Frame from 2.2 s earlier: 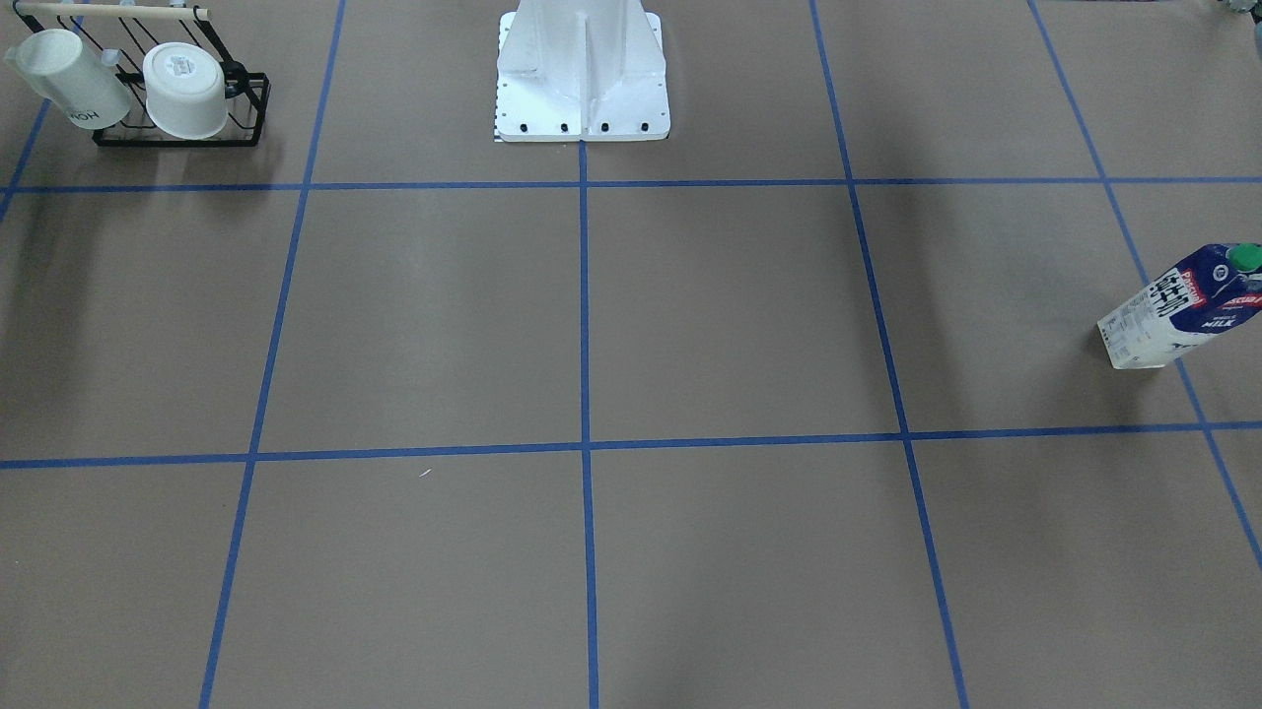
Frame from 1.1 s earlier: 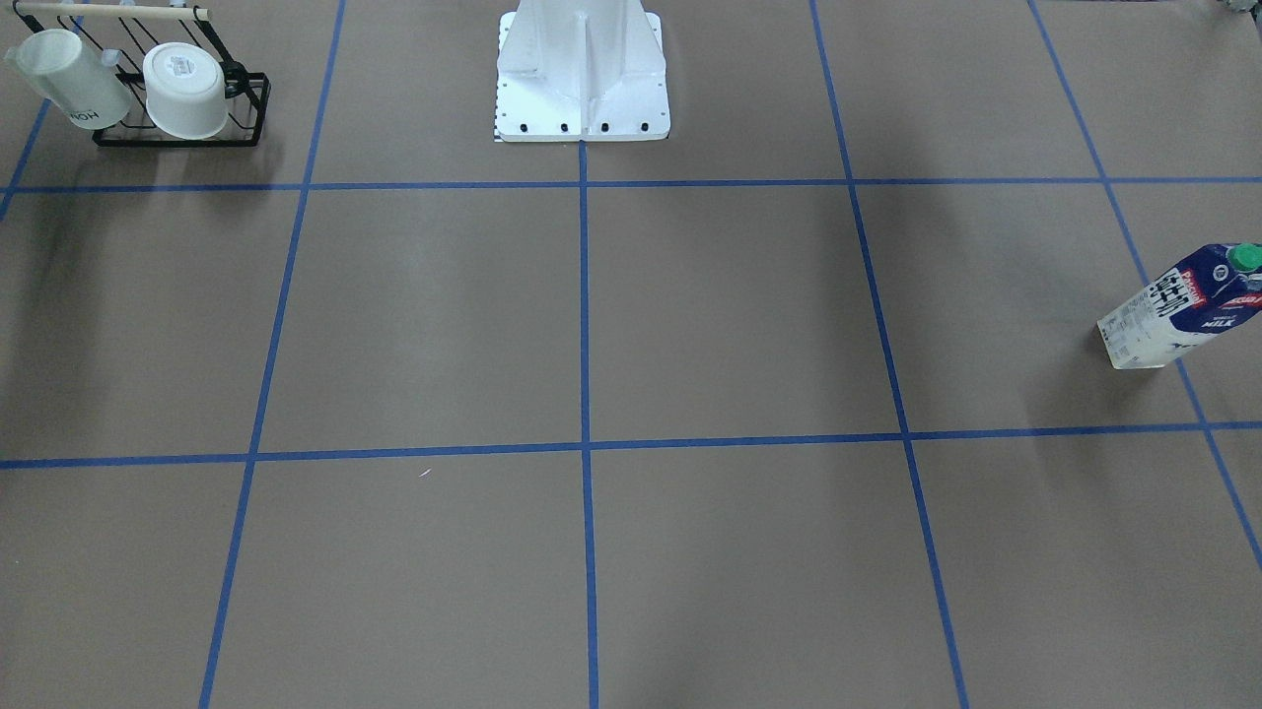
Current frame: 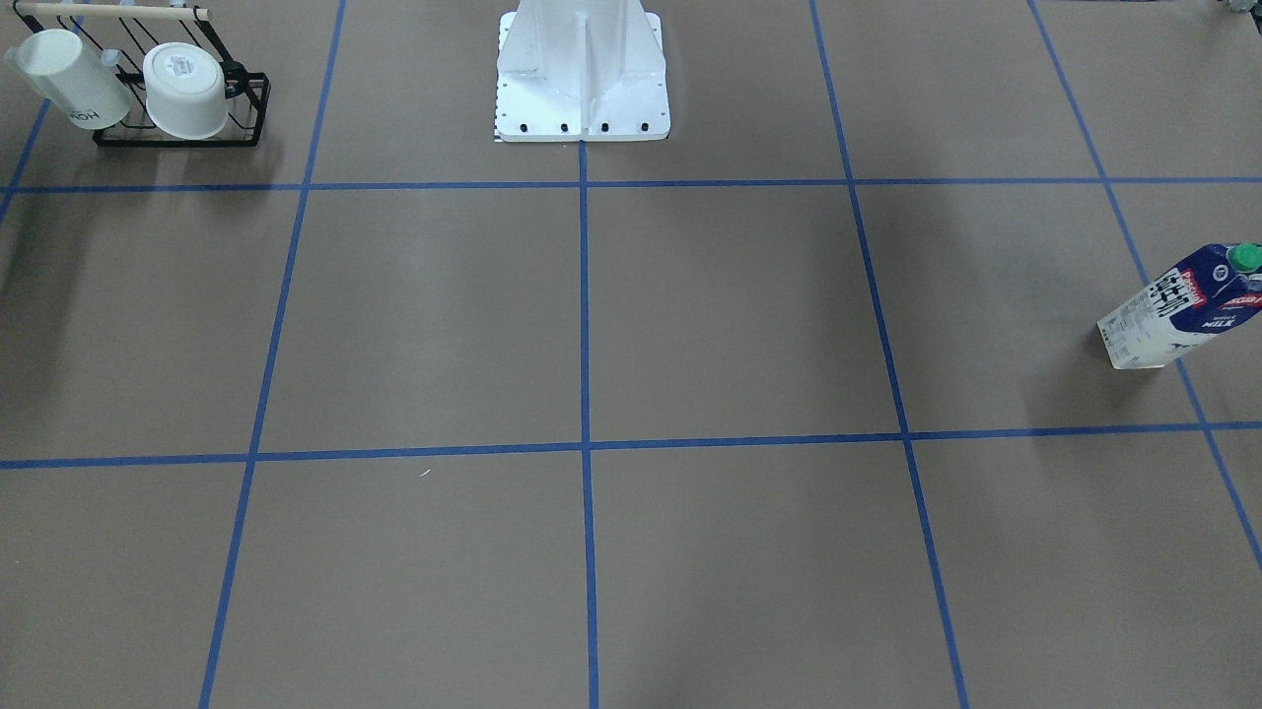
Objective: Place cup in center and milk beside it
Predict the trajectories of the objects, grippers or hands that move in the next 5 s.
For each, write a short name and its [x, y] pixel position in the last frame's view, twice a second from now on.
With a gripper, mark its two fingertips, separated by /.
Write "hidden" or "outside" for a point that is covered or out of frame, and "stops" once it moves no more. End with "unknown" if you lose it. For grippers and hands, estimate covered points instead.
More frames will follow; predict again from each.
white mug with lettering: hidden hidden hidden hidden hidden hidden [150, 380] [235, 364] [386, 336] [537, 308] [576, 301]
robot's right gripper: outside outside outside outside outside outside [62, 376]/[58, 377] [351, 322]/[347, 322] [545, 302]/[542, 302] [605, 288]/[602, 288] [621, 296]/[616, 296]

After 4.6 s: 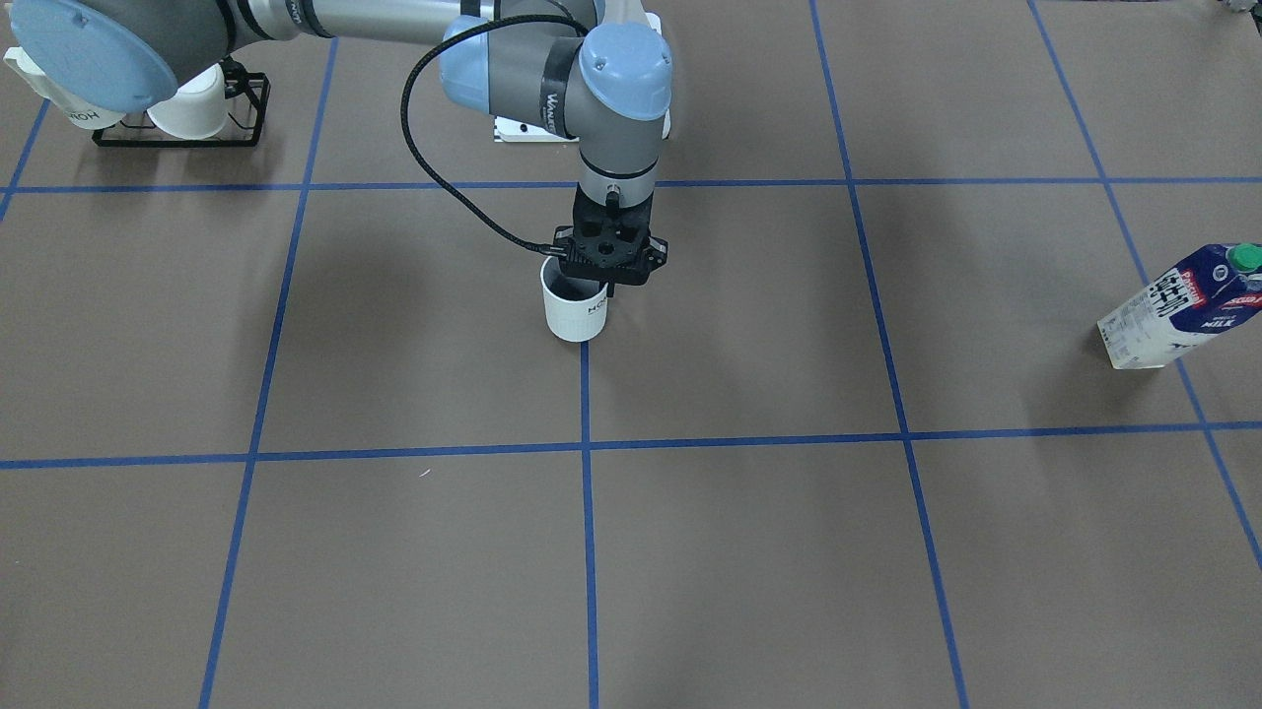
robot's left gripper: outside outside outside outside outside outside outside outside/[1242, 269] outside/[1216, 281] outside/[1208, 288] [1251, 300]/[1207, 295]
robot's right gripper: [611, 290]/[607, 290] [628, 296]/[613, 294] [633, 307]/[558, 304] [366, 422]/[268, 431] outside outside outside stops

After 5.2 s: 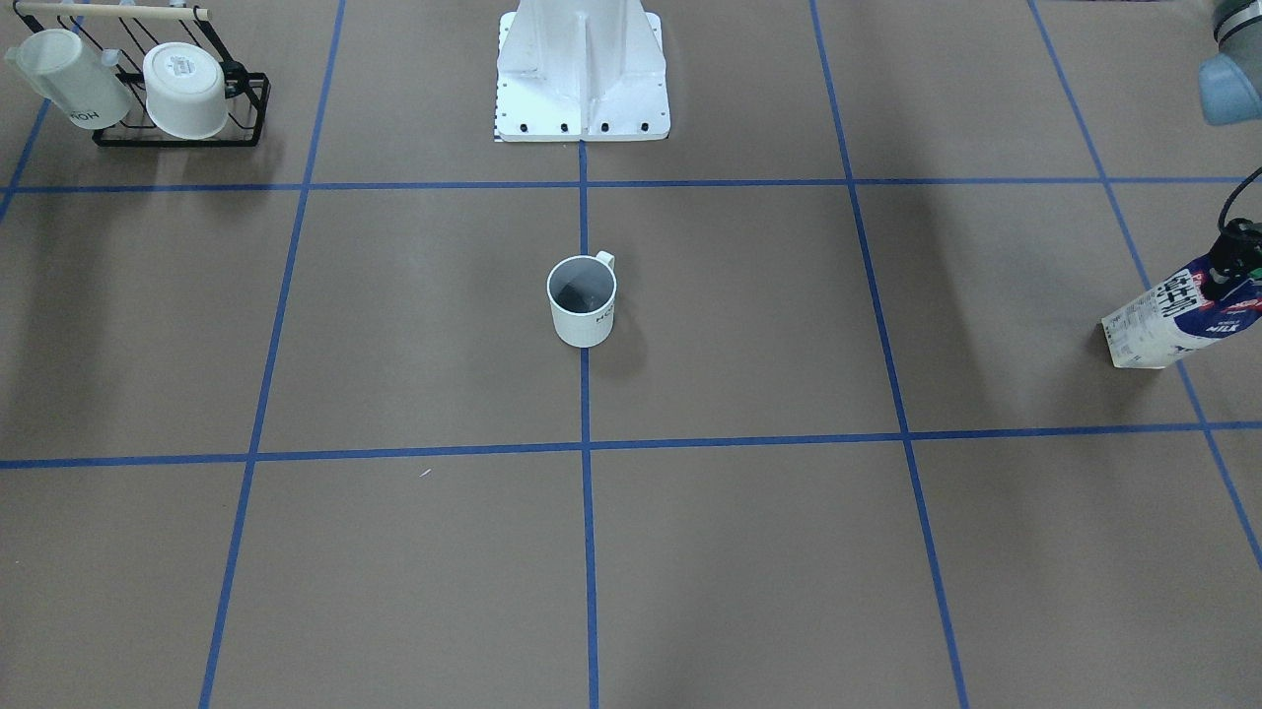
blue and white milk carton: [1185, 311] [1083, 317] [982, 322] [859, 317] [723, 301] [685, 295] [666, 289] [659, 286] stops
robot's left gripper: [1248, 300]/[1208, 295] [1241, 280]/[1199, 276] [1119, 297]/[1076, 295] [875, 296]/[834, 299] [757, 278]/[715, 281] [709, 276]/[667, 276] [696, 270]/[656, 270] [715, 258]/[642, 256] [753, 263]/[672, 262] [926, 281]/[836, 276] [1194, 292]/[1095, 279]

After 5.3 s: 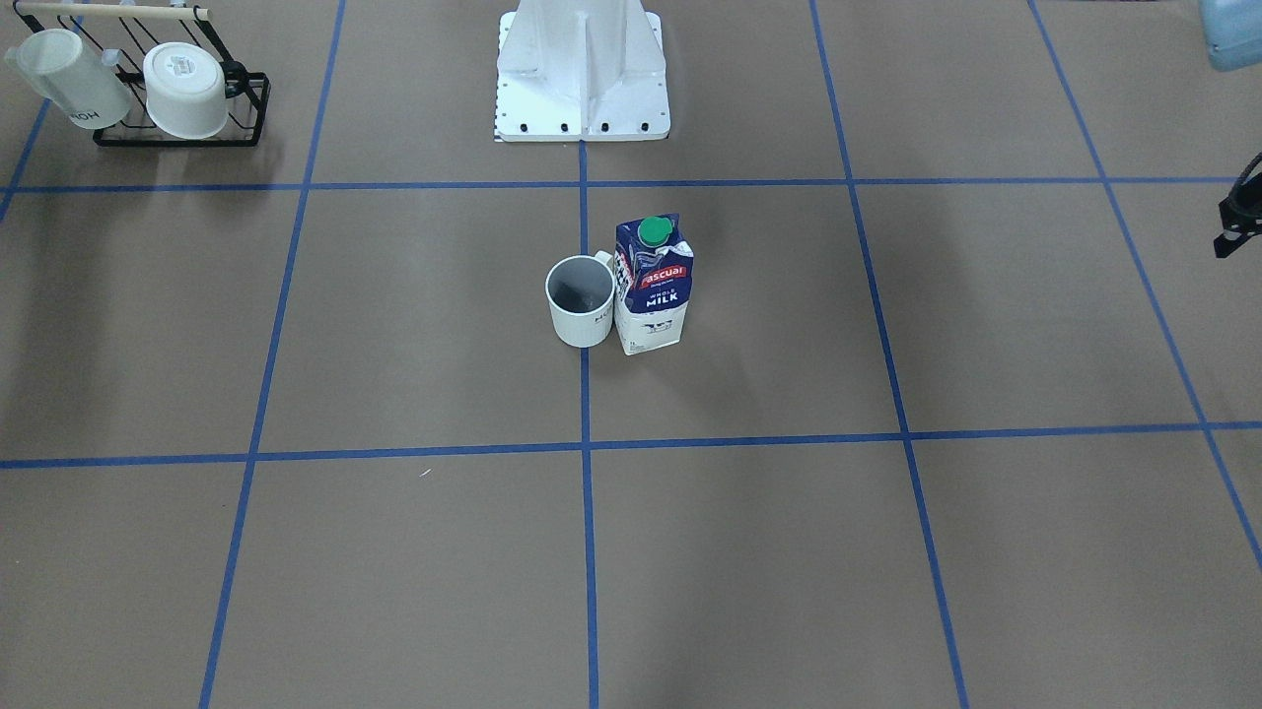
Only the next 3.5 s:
robot's left gripper: outside/[1220, 252] outside outside stops

